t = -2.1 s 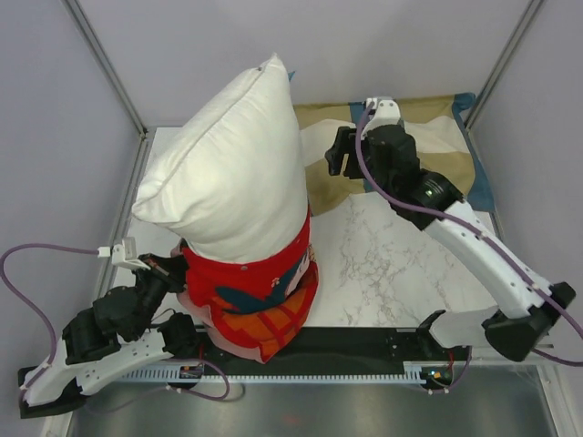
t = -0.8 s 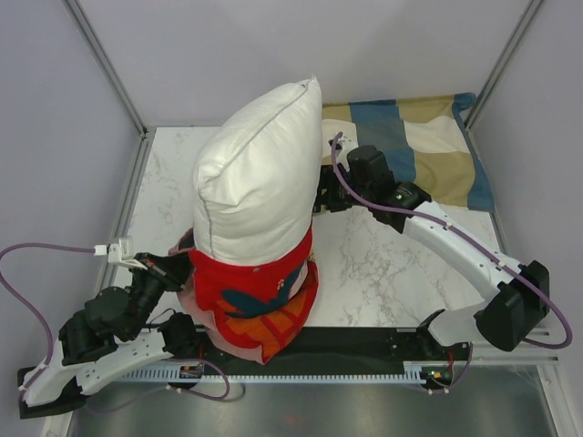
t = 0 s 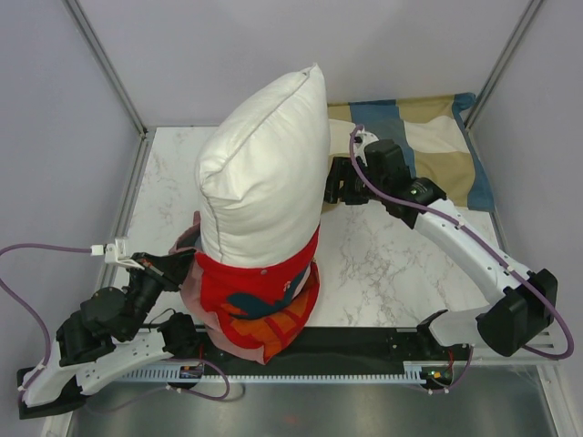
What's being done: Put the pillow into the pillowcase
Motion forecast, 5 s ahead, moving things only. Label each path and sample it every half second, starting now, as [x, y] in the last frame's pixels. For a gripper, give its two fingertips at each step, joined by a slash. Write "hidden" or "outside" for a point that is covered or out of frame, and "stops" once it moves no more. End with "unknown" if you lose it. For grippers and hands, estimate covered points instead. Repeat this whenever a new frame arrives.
white pillow: [262, 195] [261, 198] [265, 192] [241, 180] [238, 142] [264, 116] [249, 120] [288, 102] [254, 113] [258, 107] [327, 110]
red patterned pillowcase: [251, 291] [250, 291] [255, 286] [271, 267] [289, 223] [300, 206] [315, 191] [355, 170] [271, 204] [256, 198] [323, 194]
robot's left gripper: [193, 249]/[193, 249] [194, 249]/[194, 249] [190, 248]/[190, 248] [187, 229]/[187, 229] [196, 174]/[196, 174] [203, 169]/[203, 169] [178, 142]/[178, 142] [182, 97]/[182, 97] [165, 158]/[165, 158] [147, 73]/[147, 73] [177, 140]/[177, 140]
robot's right gripper: [319, 194]/[337, 194] [309, 208]/[326, 207] [318, 199]/[318, 199] [331, 162]/[331, 162] [355, 77]/[355, 77] [425, 42]/[425, 42] [410, 36]/[410, 36] [513, 50]/[513, 50] [467, 12]/[467, 12] [481, 54]/[481, 54] [514, 34]/[514, 34]

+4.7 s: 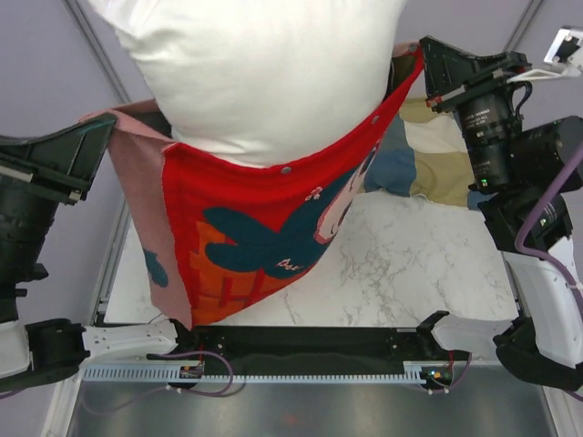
white pillow: [260, 105] [361, 112] [295, 107] [304, 105] [318, 131] [288, 196] [287, 215] [283, 208] [281, 233] [284, 232] [283, 224]
red patterned pillowcase: [251, 196] [360, 193] [291, 204] [326, 187] [341, 239] [224, 219] [204, 219] [196, 214] [205, 223] [208, 222] [208, 218]
robot's left gripper: [119, 110]/[119, 110] [202, 139]/[202, 139] [149, 31]/[149, 31] [79, 121]/[79, 121] [175, 104]/[175, 104] [96, 32]/[96, 32] [210, 111]/[210, 111] [169, 120]/[169, 120] [196, 135]/[196, 135] [205, 129]/[205, 129] [194, 121]/[194, 121]
robot's right gripper: [438, 34]/[438, 34] outside outside outside outside outside [480, 102]/[485, 101] [371, 205]/[386, 208] [347, 231]/[356, 231] [370, 227]/[385, 230] [381, 253]/[395, 259]

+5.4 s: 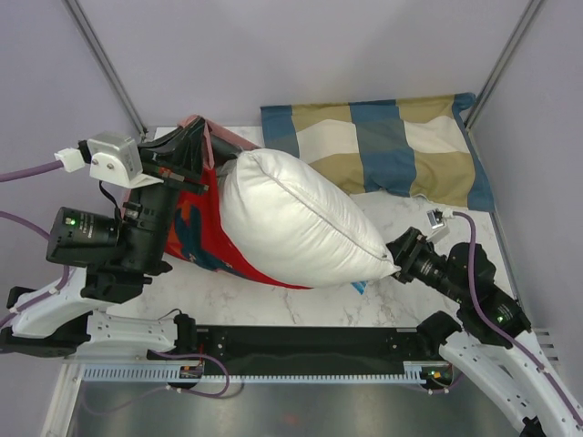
white pillow: [287, 220] [280, 216] [270, 214] [256, 210] [255, 211] [270, 211] [329, 208] [337, 196] [331, 190] [320, 181] [306, 172]
red patterned pillowcase: [210, 215] [206, 212] [195, 208] [177, 200] [177, 200] [197, 206] [250, 218] [259, 215] [252, 208] [246, 206] [238, 204]
robot's left gripper: [198, 115]/[198, 115] [198, 113]/[198, 113] [200, 109]/[200, 109] [212, 81]/[212, 81] [199, 77]/[199, 77] [197, 75]/[197, 75] [240, 80]/[240, 80] [251, 77]/[251, 77] [251, 77]/[251, 77] [245, 77]/[245, 77] [239, 78]/[239, 78]
robot's right gripper: [359, 252]/[368, 257] [346, 241]/[353, 247] [316, 253]/[325, 257] [299, 249]/[307, 252] [277, 249]/[286, 252] [290, 247]/[297, 249] [401, 244]/[409, 248] [461, 240]/[465, 240] [374, 248]/[388, 249] [359, 233]/[373, 237] [343, 222]/[354, 226]

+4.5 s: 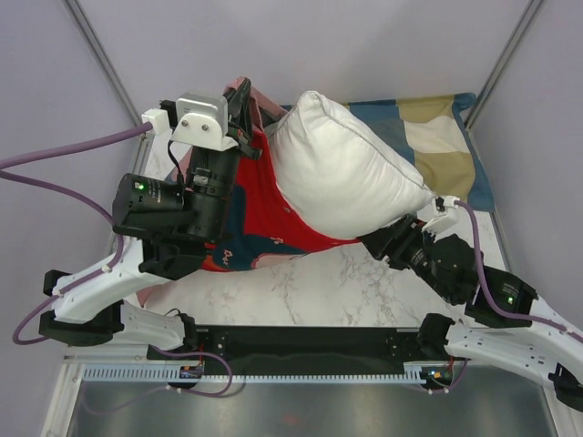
white pillow: [319, 180] [305, 171] [294, 163] [289, 160] [285, 162] [281, 164] [281, 160] [276, 135] [272, 118] [269, 118] [358, 108]
red patterned pillowcase: [246, 206] [237, 204] [234, 207] [232, 208] [230, 210] [228, 211] [230, 209] [249, 203] [258, 199] [245, 200] [380, 165]
robot's left gripper: [245, 77]/[245, 77] [238, 78]/[238, 78] [226, 76]/[226, 76] [225, 76]/[225, 76] [225, 76]/[225, 76] [219, 77]/[219, 77] [219, 76]/[219, 76] [220, 77]/[220, 77] [153, 84]/[153, 84] [141, 37]/[141, 37] [188, 154]/[188, 154]
robot's right gripper: [358, 232]/[372, 237] [341, 220]/[353, 224] [350, 190]/[363, 196] [354, 172]/[367, 180] [336, 173]/[347, 182] [327, 193]/[336, 201] [325, 179]/[333, 188] [329, 174]/[329, 174] [423, 20]/[423, 20] [411, 75]/[411, 75] [495, 16]/[495, 16]

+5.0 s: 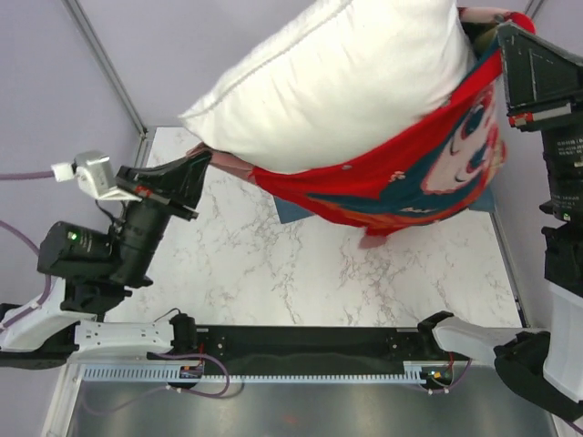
white pillow: [366, 107] [297, 114] [348, 154] [327, 137] [326, 123] [358, 117] [390, 110] [453, 142] [401, 190] [388, 196] [392, 218]
red patterned pillowcase: [392, 162] [281, 191] [353, 222] [320, 193] [309, 173] [336, 170] [364, 166] [442, 176] [431, 206] [420, 211] [426, 221]
robot's left gripper: [202, 147]/[202, 147] [132, 114]/[132, 114] [206, 135]/[206, 135] [169, 137]/[169, 137] [136, 98]/[136, 98] [198, 89]/[198, 89] [303, 67]/[303, 67] [475, 193]/[475, 193] [335, 253]/[343, 263] [231, 230]/[253, 241] [250, 194]/[281, 198]
robot's right gripper: [509, 19]/[509, 19] [477, 7]/[477, 7] [482, 72]/[482, 72] [471, 89]/[471, 89] [451, 52]/[451, 52] [425, 31]/[425, 31] [482, 17]/[482, 17] outside [394, 95]/[394, 95] [405, 105]/[405, 105] [408, 102]/[408, 102]

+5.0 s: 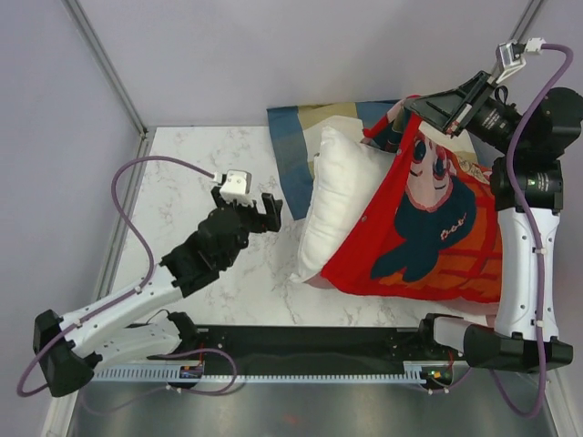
white pillow: [392, 217] [403, 233] [412, 235] [414, 222] [408, 217] [397, 212] [395, 213] [394, 211] [383, 200] [374, 202] [373, 202]
red patterned pillowcase: [426, 220] [430, 226] [426, 228] [424, 212] [412, 204] [402, 203] [401, 204] [400, 203] [396, 196] [385, 204] [384, 203]
robot's left gripper: [249, 196]/[281, 200] [331, 189]/[348, 206] [343, 190]/[363, 208] [348, 192]/[371, 202] [306, 197]/[334, 206] [260, 213]/[287, 217] [282, 199]/[303, 204] [309, 193]/[309, 193] [285, 172]/[285, 172] [283, 176]/[283, 176] [277, 172]/[277, 172]
robot's right gripper: [409, 102]/[409, 102] [392, 109]/[392, 109] [347, 116]/[347, 116] [330, 106]/[330, 106] [312, 99]/[312, 99] [329, 90]/[329, 90] [327, 93]/[327, 93] [325, 95]/[325, 95] [349, 90]/[353, 91] [291, 164]/[303, 155] [284, 209]/[286, 207]

